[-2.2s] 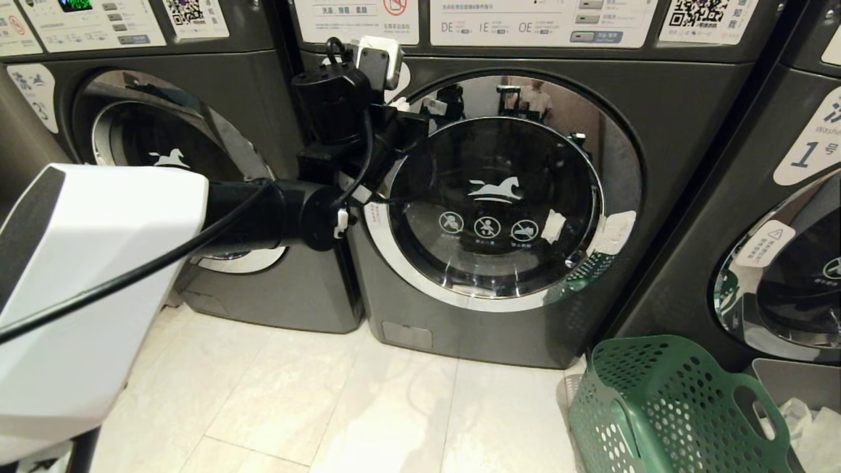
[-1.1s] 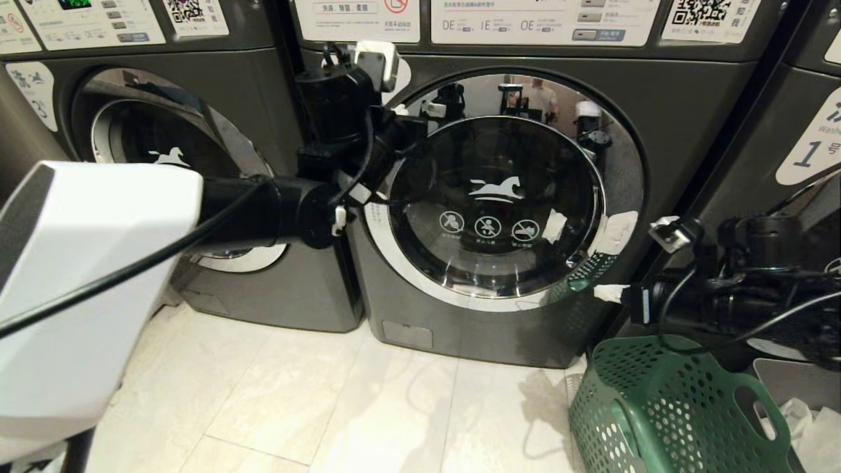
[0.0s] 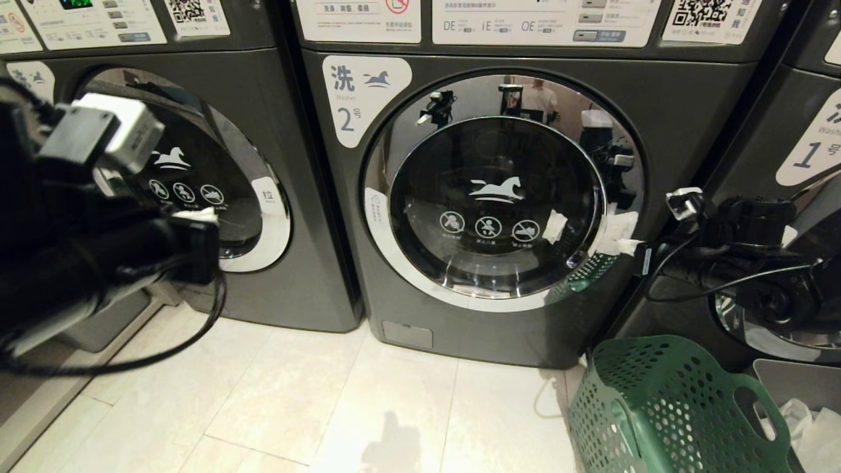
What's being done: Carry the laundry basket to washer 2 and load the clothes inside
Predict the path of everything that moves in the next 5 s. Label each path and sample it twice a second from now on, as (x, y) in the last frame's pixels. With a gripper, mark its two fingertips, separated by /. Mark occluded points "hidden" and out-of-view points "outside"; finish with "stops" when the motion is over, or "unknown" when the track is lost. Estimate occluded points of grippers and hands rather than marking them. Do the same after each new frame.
robot's left gripper: (213, 216)/(216, 216) (36, 397)/(40, 398) outside outside outside outside stops
robot's right gripper: (623, 240)/(625, 240) (605, 237)/(606, 237) (599, 219)/(601, 219) (607, 226)/(608, 226) (622, 245)/(624, 244) (622, 251)/(624, 250) (619, 234)/(621, 234) (612, 229)/(614, 229) (611, 228)/(612, 228) (658, 275)/(660, 275) (718, 301)/(720, 301)

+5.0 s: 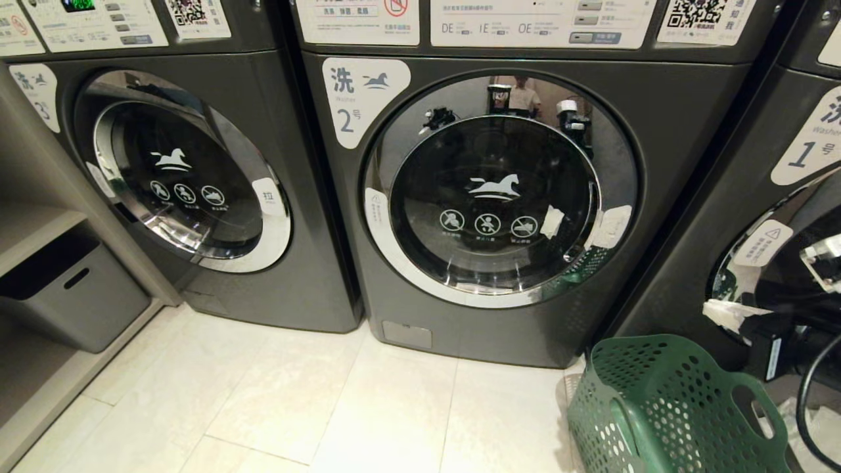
robot's right gripper: (718, 301)/(720, 301) (735, 275)/(737, 274) (714, 100)/(716, 100) (626, 39)/(628, 38) (555, 15)/(557, 15) outside (598, 7)/(601, 6) (603, 0)/(605, 0) (606, 1)/(609, 1) (603, 11)/(605, 11) outside

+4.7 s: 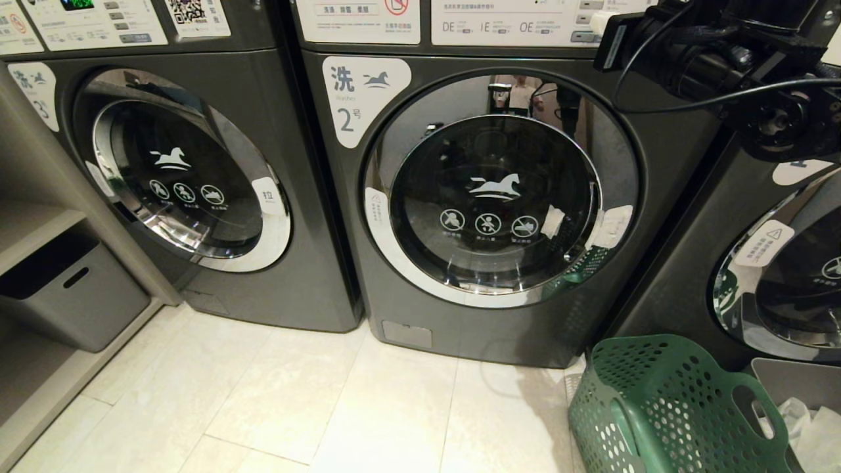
round washer door with chrome rim: (502, 189) (502, 189) (504, 177) (507, 164) stops
robot's right gripper: (604, 9)/(606, 9) outside outside outside outside outside outside outside outside outside outside

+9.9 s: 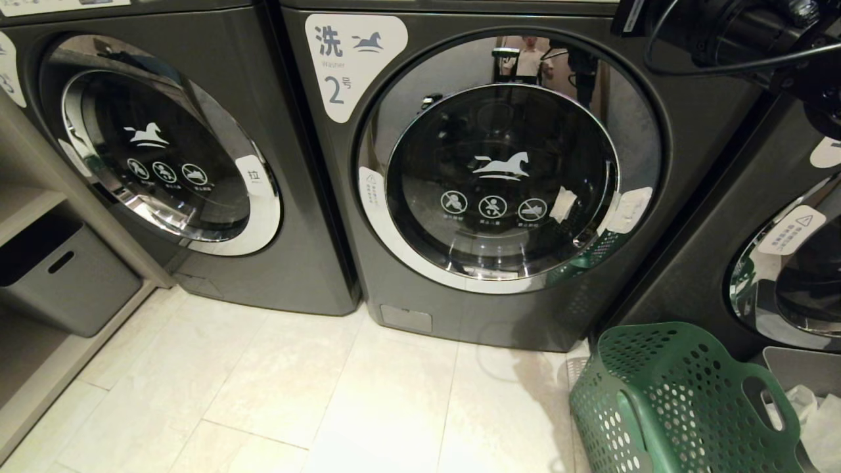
robot's right gripper: outside outside outside outside outside outside outside outside outside (629, 100)/(632, 100) (705, 297)/(707, 296)

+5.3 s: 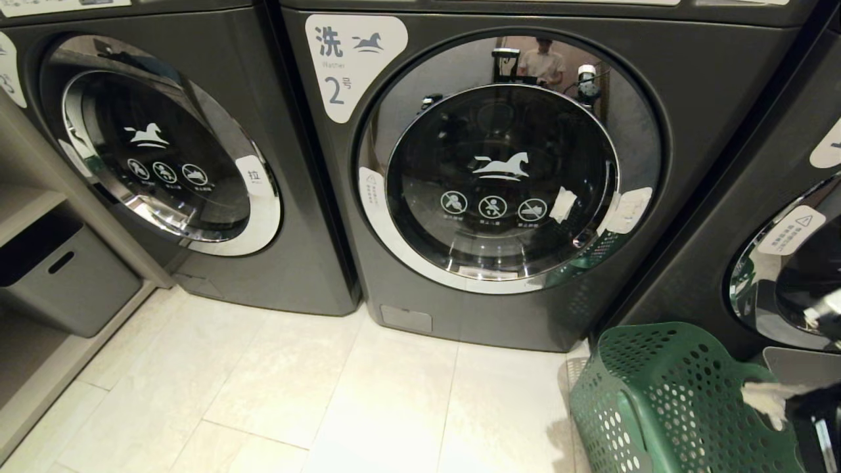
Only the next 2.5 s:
robot's right gripper: (753, 385)/(756, 383) outside outside outside stops

